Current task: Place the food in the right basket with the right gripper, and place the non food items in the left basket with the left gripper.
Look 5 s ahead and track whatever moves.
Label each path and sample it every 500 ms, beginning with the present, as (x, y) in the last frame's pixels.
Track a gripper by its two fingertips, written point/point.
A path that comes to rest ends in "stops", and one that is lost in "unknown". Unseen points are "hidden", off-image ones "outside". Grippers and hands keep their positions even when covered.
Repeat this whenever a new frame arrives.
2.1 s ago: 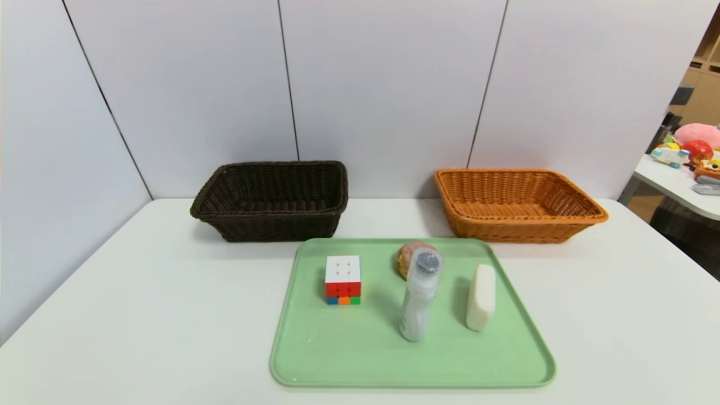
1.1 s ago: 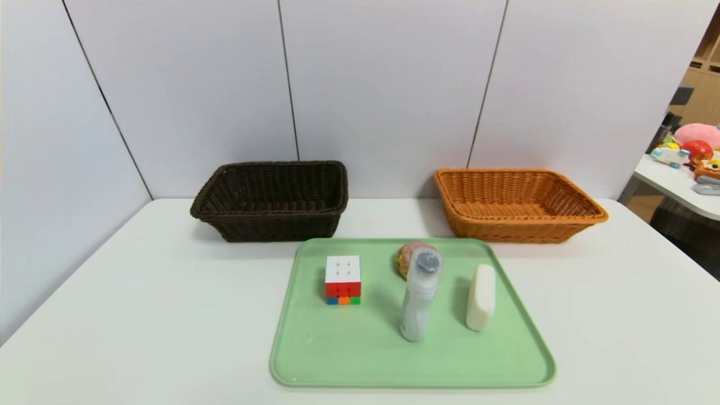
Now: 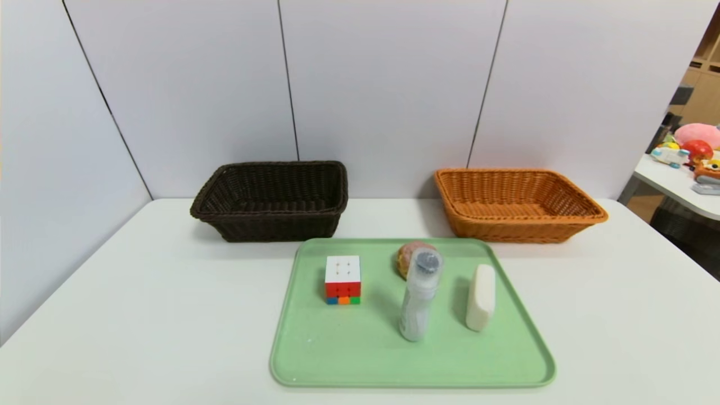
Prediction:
robot's left gripper: outside outside (8, 308)/(84, 324) (87, 269)/(149, 288) (183, 260)/(236, 280) (240, 261)/(291, 287) (289, 260)/(340, 291) (318, 257)/(378, 274) (314, 261)/(374, 269) (317, 262)/(375, 265) (314, 269)/(370, 272)
robot's right gripper: outside outside (692, 344)/outside (647, 308)/(713, 295) (605, 294)/(664, 283) (572, 282)/(625, 273) (552, 288)/(602, 275) (546, 298)/(595, 283) stops

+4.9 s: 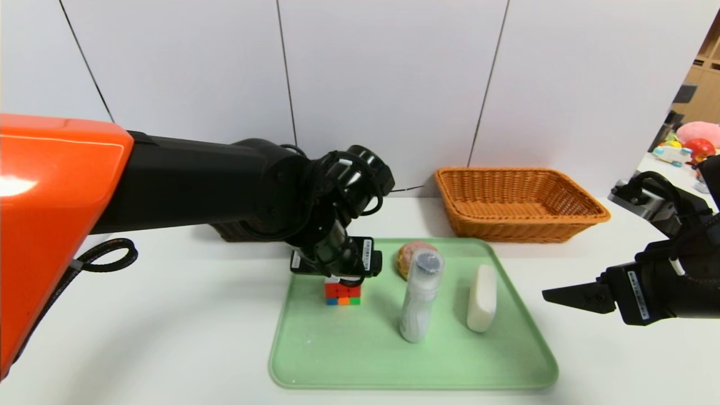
Rubik's cube: (343, 280) (343, 280) (339, 281) (313, 230) (288, 178) (269, 166) (264, 185) (279, 196) stops
robot's left gripper: (316, 267)/(373, 270) (313, 277)/(368, 279) (327, 280)/(358, 282) (324, 254)/(356, 255) (276, 174)/(309, 178) (257, 159)/(285, 163) (255, 180)/(279, 183) (253, 189)/(287, 192) (244, 155)/(289, 159) (285, 166)/(346, 169) (294, 222)/(364, 236)
robot's right gripper: (548, 297)/(598, 282) (549, 296)/(599, 281) (550, 298)/(600, 282) (551, 298)/(601, 282) (552, 293)/(602, 278) (553, 293)/(604, 280) (553, 297)/(604, 284) (553, 298)/(604, 285) (556, 298)/(606, 284) (561, 300)/(612, 286) (567, 305)/(618, 290)

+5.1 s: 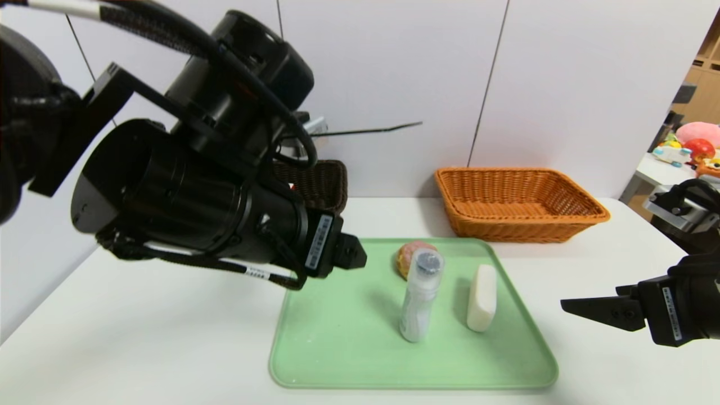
white bottle with clear cap: (421, 296) (421, 296) (421, 296) (421, 296) (421, 296) (421, 296) (421, 296) (420, 295) (416, 290) (409, 272) (380, 229)
robot's left gripper: (291, 233)/(362, 251) (326, 299)/(394, 349) (382, 319)/(448, 392) (399, 302)/(453, 365) (400, 282)/(447, 334) (411, 266)/(457, 313) (413, 263)/(459, 308) (415, 259)/(461, 303) (425, 269)/(446, 289) (420, 258)/(440, 276) (399, 213)/(420, 229)
robot's right gripper: (567, 306)/(618, 291) (568, 308)/(619, 293) (572, 315)/(623, 298) (578, 318)/(629, 301) (580, 320)/(631, 302) (581, 321)/(632, 302) (582, 319)/(633, 301) (582, 318)/(634, 301) (582, 316)/(634, 299) (585, 319)/(636, 302) (588, 325)/(639, 306)

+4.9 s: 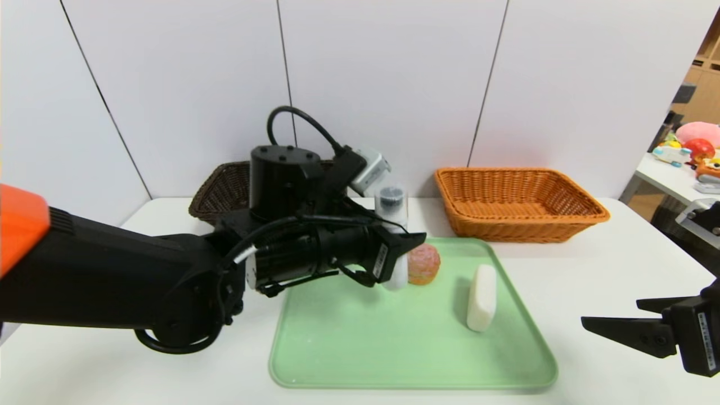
white bottle with clear cap: (391, 237) (309, 172) (245, 142) (240, 158) (249, 178) (265, 183) (267, 185) hidden hidden hidden hidden
robot's left gripper: (404, 223)/(425, 239) (318, 141)/(337, 149) (248, 130)/(266, 133) (238, 150)/(254, 154) (240, 161)/(261, 165) (231, 150)/(262, 156) (229, 124)/(269, 133) (324, 159)/(372, 174) (366, 200)/(423, 225) (386, 222)/(441, 255) (397, 223)/(449, 258)
robot's right gripper: (587, 324)/(639, 305) (595, 329)/(646, 309) (597, 329)/(648, 309) (597, 328)/(648, 308) (593, 321)/(645, 301) (593, 322)/(644, 303) (597, 325)/(648, 305) (599, 326)/(650, 305) (599, 326)/(650, 305) (598, 327)/(649, 305) (590, 308)/(642, 292)

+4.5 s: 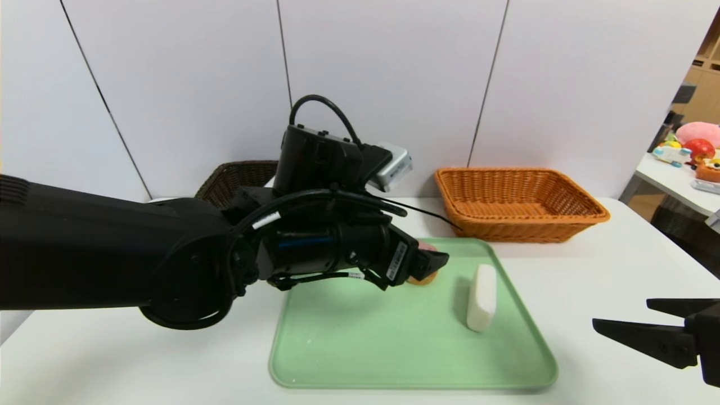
robot's left gripper: (389, 222)/(443, 255) (395, 225)/(448, 261) (397, 229)/(454, 268) (469, 260)/(540, 315) (469, 270)/(532, 319) (470, 281)/(530, 329) (468, 281)/(524, 325) (463, 269)/(518, 310) (456, 263)/(510, 303) (454, 271)/(510, 309) (459, 269)/(514, 307)
robot's right gripper: (598, 327)/(649, 305) (588, 304)/(640, 289) (559, 275)/(612, 272) (556, 277)/(608, 275) (559, 276)/(613, 275) (569, 275)/(624, 275) (578, 279)/(633, 279) (580, 279)/(635, 279) (583, 284)/(639, 285) stops

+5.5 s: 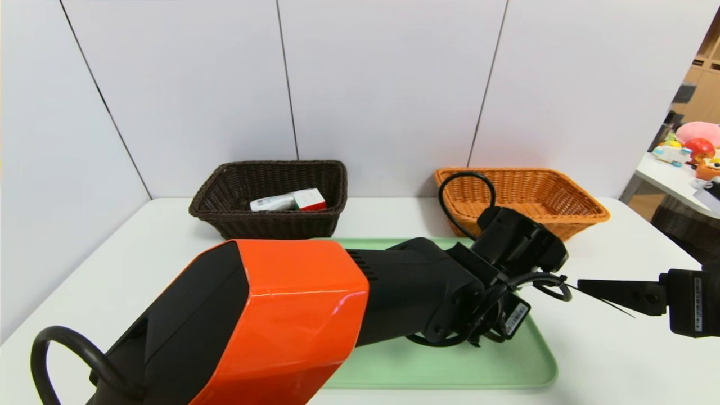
white soap bar: hidden hidden hidden hidden hidden (249, 152) (232, 206) (243, 206) stops
robot's left gripper: (465, 275)/(506, 303) (477, 285)/(493, 295) (478, 271)/(495, 281) (461, 230)/(479, 239) (342, 147)/(357, 153) (255, 136)/(268, 138) (239, 161)/(240, 161) (233, 167)/(249, 169) (223, 151)/(258, 153) (237, 171)/(283, 170) (258, 216)/(313, 221)
robot's right gripper: (583, 287)/(638, 287) (585, 288)/(640, 288) (586, 288)/(642, 288) (589, 287)/(645, 286) (591, 287)/(646, 287) (590, 290)/(645, 290) (590, 293)/(645, 292) (590, 294)/(645, 293) (589, 294)/(645, 292) (569, 282)/(621, 278) (510, 280)/(559, 270)

